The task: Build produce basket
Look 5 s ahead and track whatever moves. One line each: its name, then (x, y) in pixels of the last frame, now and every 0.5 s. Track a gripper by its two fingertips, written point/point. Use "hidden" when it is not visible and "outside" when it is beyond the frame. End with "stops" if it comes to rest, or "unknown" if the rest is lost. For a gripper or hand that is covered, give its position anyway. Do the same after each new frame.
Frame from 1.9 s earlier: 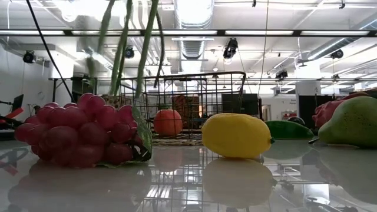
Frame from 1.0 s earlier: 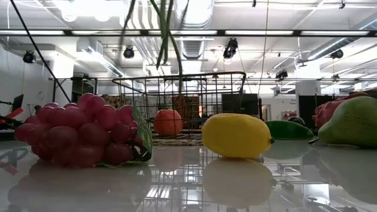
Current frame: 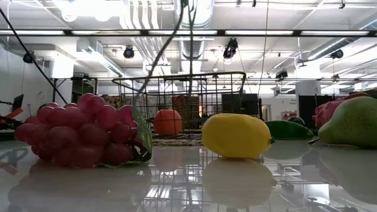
bunch of long green beans: (176, 26) (180, 23) (186, 22) (190, 32) (184, 56) (180, 79) (180, 92) (181, 96) stops
robot's left gripper: outside outside outside outside outside outside outside (127, 4)/outside (120, 46)/(118, 51) (119, 68)/(113, 75) (107, 69)/(99, 76)
robot's right gripper: outside outside outside outside (179, 23)/(179, 23) (203, 55)/(203, 56) (198, 81)/(198, 82) (197, 76)/(198, 79) (201, 69)/(202, 80) (212, 44)/(211, 59) (222, 29)/(221, 36)

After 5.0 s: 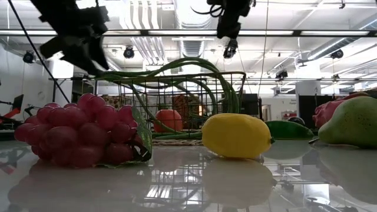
bunch of long green beans: (183, 94) (183, 94) (188, 87) (192, 80) (197, 74) (194, 95) (191, 107) (188, 109) (184, 110) stops
robot's left gripper: (107, 69)/(99, 76) (105, 74)/(97, 82) (119, 61)/(119, 61) (141, 45)/(141, 46) (142, 18)/(141, 18) (140, 56)/(140, 56) (146, 80)/(146, 80) (151, 79)/(147, 81) (152, 68)/(147, 70) (184, 23)/(181, 20) outside
robot's right gripper: (222, 29)/(221, 36) (231, 28)/(231, 30) (242, 33)/(241, 35) (240, 42)/(238, 44) (222, 44)/(222, 45) (220, 49)/(220, 51) (231, 28)/(230, 30) (244, 14)/(242, 17) (252, 11)/(250, 14) (254, 38)/(252, 40) (249, 28)/(245, 37)

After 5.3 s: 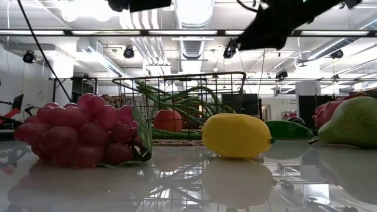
green cucumber: (284, 130) (284, 130) (284, 130) (284, 130) (285, 130) (284, 122) (263, 74) (226, 59) (214, 76) (209, 99) (204, 121)
robot's left gripper: (170, 1)/(170, 3) (158, 6)/(160, 9) (156, 8)/(157, 10) (155, 12)/(157, 15) stops
robot's right gripper: (237, 47)/(240, 52) (271, 87)/(272, 91) (272, 110)/(273, 110) (274, 121)/(277, 121) (278, 130)/(279, 130) (280, 126)/(280, 126) (258, 72)/(259, 71) (218, 51)/(218, 52) (205, 82)/(206, 83) (204, 88)/(205, 90) (209, 66)/(210, 71)

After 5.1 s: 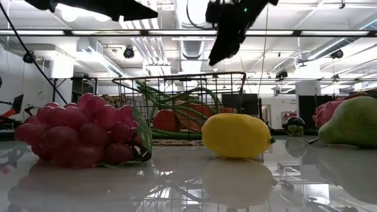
robot's left gripper: (155, 15)/(157, 16) (158, 15)/(158, 12) (132, 47)/(126, 40) (83, 87)/(70, 79) (87, 105)/(67, 100) (86, 114)/(63, 110) (87, 117)/(70, 114) (123, 61)/(114, 59) outside outside outside
robot's right gripper: (211, 59)/(211, 64) (228, 32)/(223, 40) (237, 26)/(231, 35) (237, 29)/(230, 36) (238, 31)/(232, 39) (238, 31)/(232, 39) (238, 31)/(232, 39) (233, 29)/(227, 36) outside/(208, 5) outside outside

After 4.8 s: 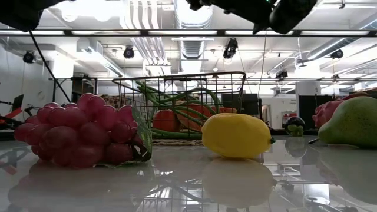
orange produce piece: hidden hidden hidden (176, 12) (205, 65) (217, 91) (218, 99) (219, 107) (220, 110) stops
robot's right gripper: outside outside outside outside/(178, 10) (217, 59)/(216, 66) (226, 97)/(224, 103) (226, 95)/(224, 104) (222, 64)/(220, 75) (221, 57)/(227, 63) (249, 83)/(260, 83) (278, 104)/(293, 101)

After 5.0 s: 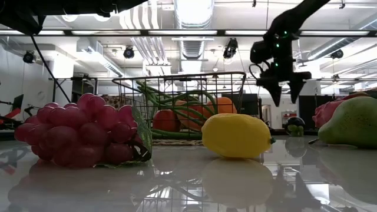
dark purple eggplant: (295, 126) (296, 126) (297, 126) (290, 124) (271, 101) (239, 55) (209, 18) (201, 26) (200, 26) (198, 28) (187, 27)
robot's left gripper: outside outside outside outside outside outside (182, 2)/(191, 8) (192, 18)/(200, 27) (192, 20)/(199, 27) (189, 25)/(196, 25) (178, 30)/(185, 16)
robot's right gripper: (278, 104)/(293, 101) (281, 118)/(300, 114) (290, 132)/(309, 128) (288, 131)/(302, 129) (262, 106)/(274, 108) (232, 42)/(237, 56) (203, 12)/(202, 34) (195, 20)/(194, 42) (194, 19)/(193, 44) (199, 6)/(196, 38) outside/(209, 13)

